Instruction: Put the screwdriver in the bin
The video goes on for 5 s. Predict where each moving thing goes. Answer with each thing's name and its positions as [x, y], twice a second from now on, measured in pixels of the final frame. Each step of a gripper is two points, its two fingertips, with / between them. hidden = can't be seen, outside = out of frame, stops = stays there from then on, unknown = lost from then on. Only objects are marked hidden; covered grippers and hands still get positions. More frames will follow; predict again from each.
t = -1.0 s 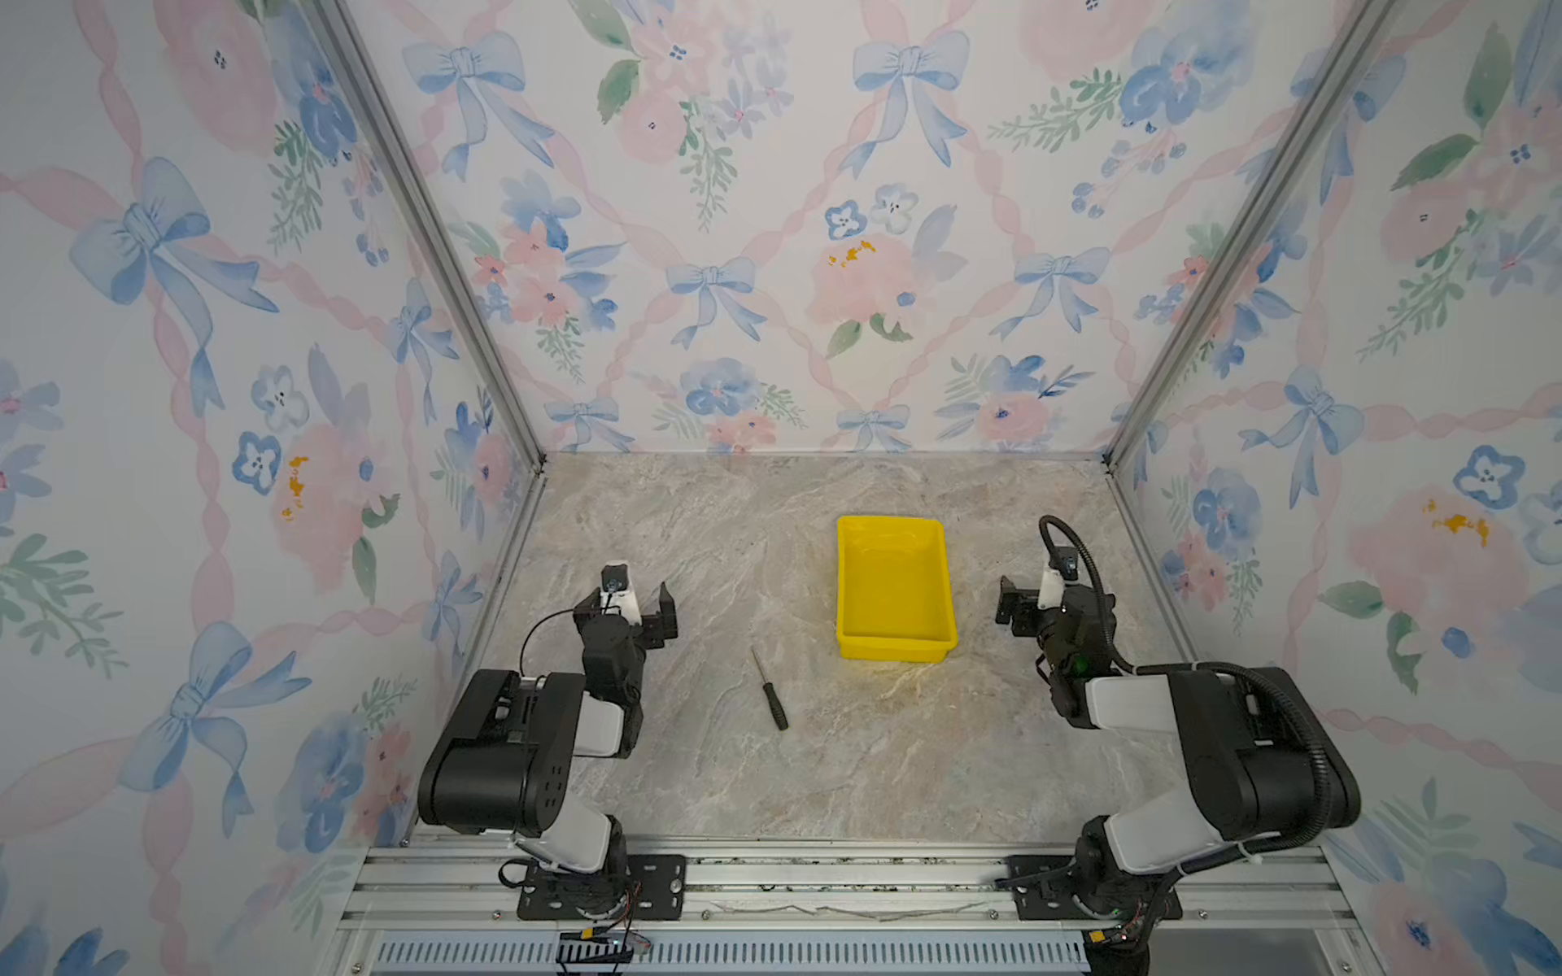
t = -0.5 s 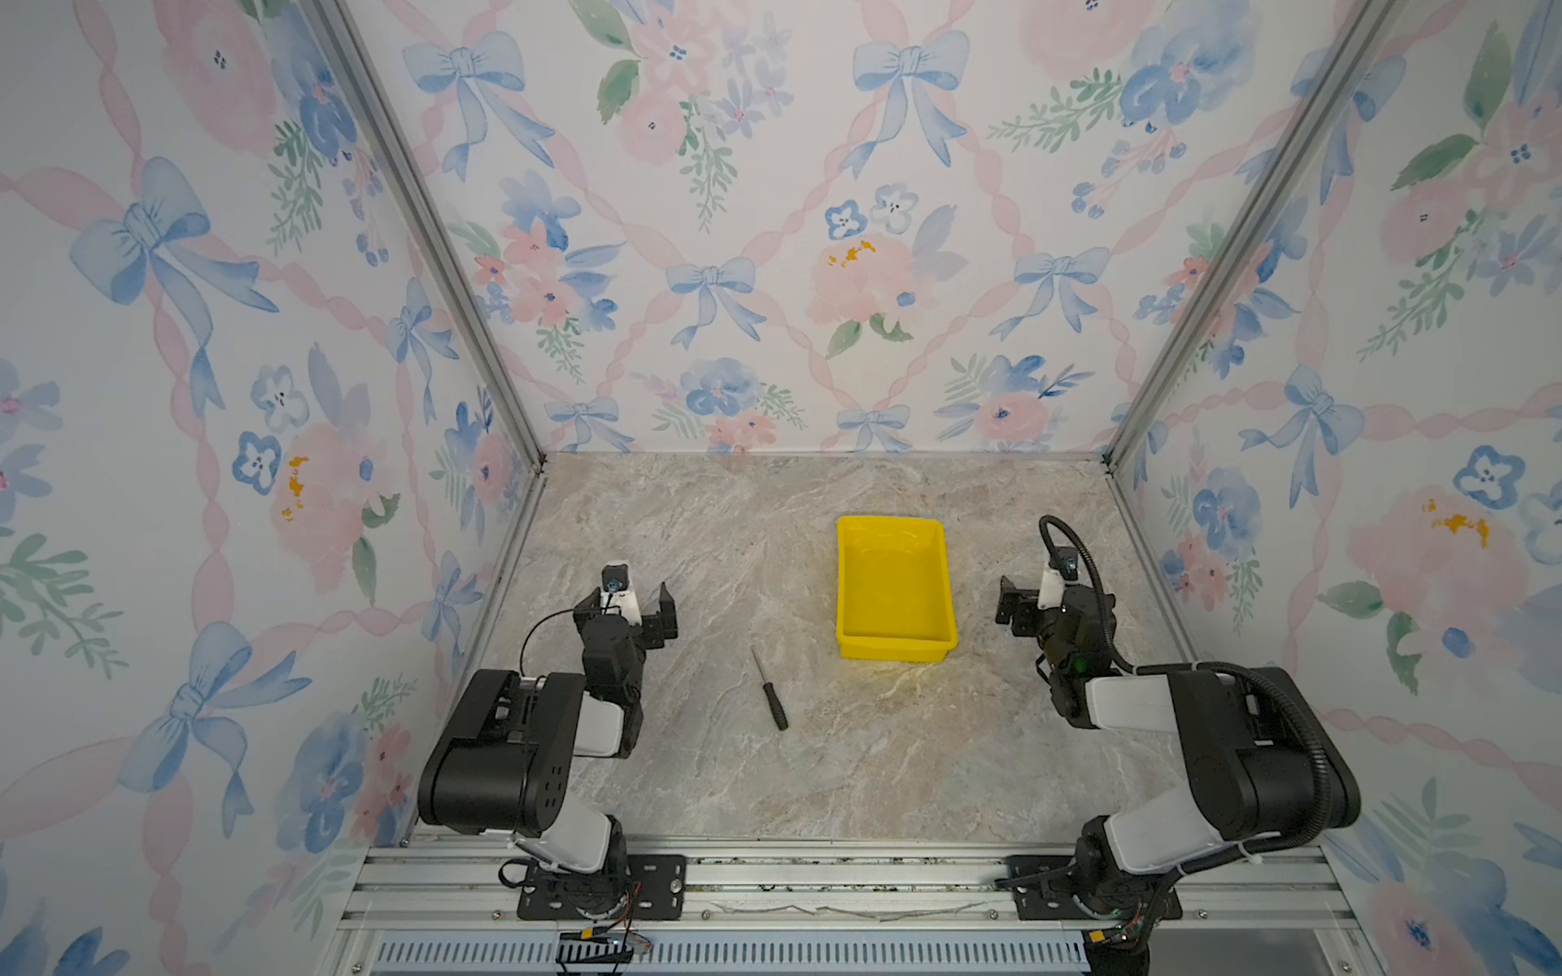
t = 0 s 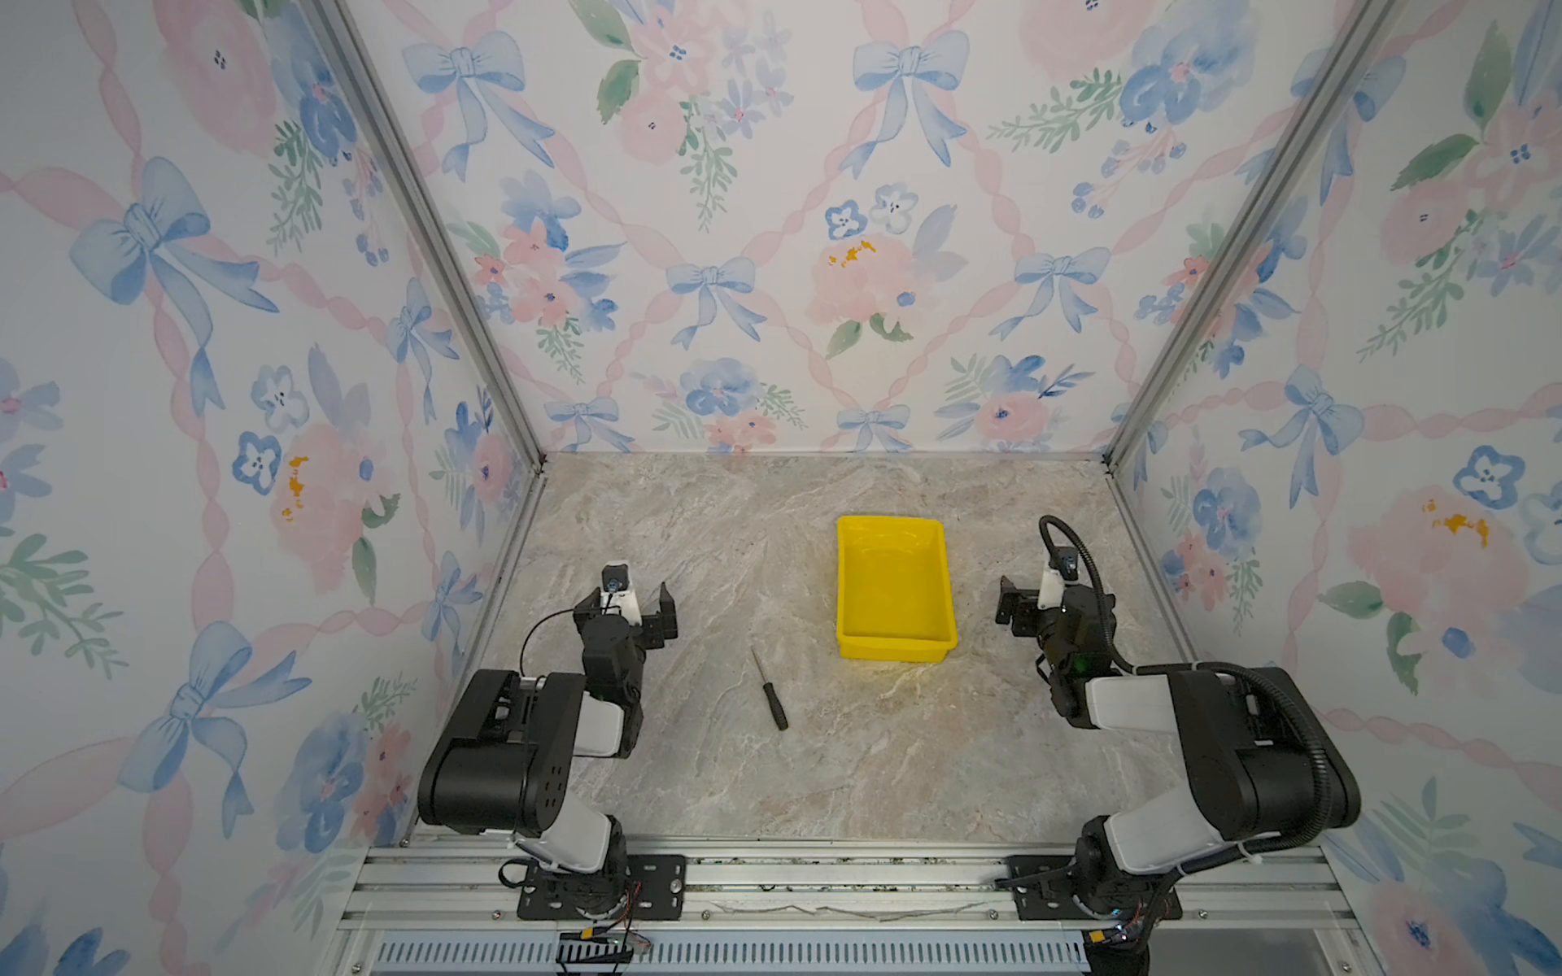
robot's left gripper: [603, 590]/[664, 587] [603, 590]/[664, 587] [599, 586]/[661, 582] [594, 590]/[657, 585] [599, 573]/[659, 556] [683, 616]/[740, 598] [727, 681]/[782, 664] [739, 697]/[785, 686] [750, 704]/[785, 699] [766, 707]/[781, 704] [770, 699]/[777, 698]
robot's right gripper: [1003, 579]/[1063, 581] [1003, 579]/[1063, 581] [1018, 582]/[1080, 587] [1017, 585]/[1080, 590] [1019, 545]/[1089, 552] [989, 563]/[1058, 561] [973, 585]/[1039, 578] [979, 594]/[1045, 587] [982, 601]/[1049, 593] stops

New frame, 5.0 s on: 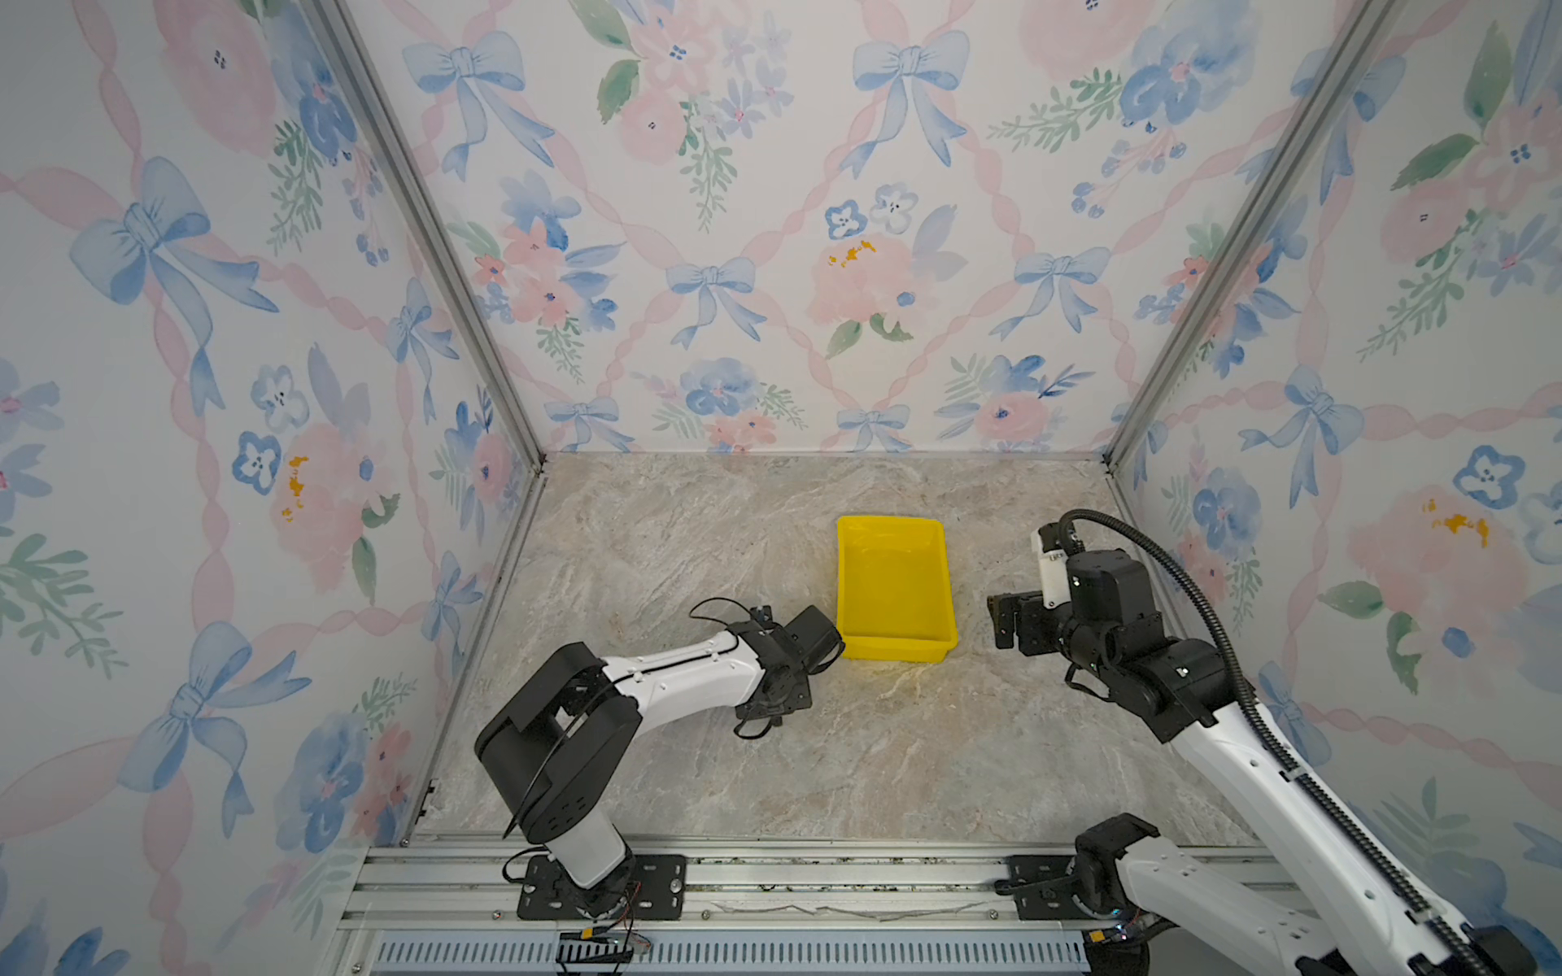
black-handled screwdriver: [769, 688] hidden [879, 566] [883, 589] stops
robot's left gripper: [770, 699]/[777, 698] [829, 586]/[836, 584] [876, 570]/[882, 569] [884, 600]/[891, 600] [881, 611]/[887, 611] [870, 609]/[891, 609] [855, 578]/[897, 578] [723, 597]/[786, 600] [598, 638]/[664, 629] [577, 651]/[641, 639] [582, 611]/[644, 599]
robot's right gripper: [991, 601]/[1059, 592] [999, 599]/[1068, 593] [1005, 600]/[1074, 596] [1005, 601]/[1074, 597] [1005, 602]/[1074, 598] [1009, 601]/[1078, 597] [1023, 598]/[1095, 596] [1045, 614]/[1118, 624] [1053, 650]/[1124, 662] [1029, 643]/[1095, 651] [1020, 589]/[1082, 597]

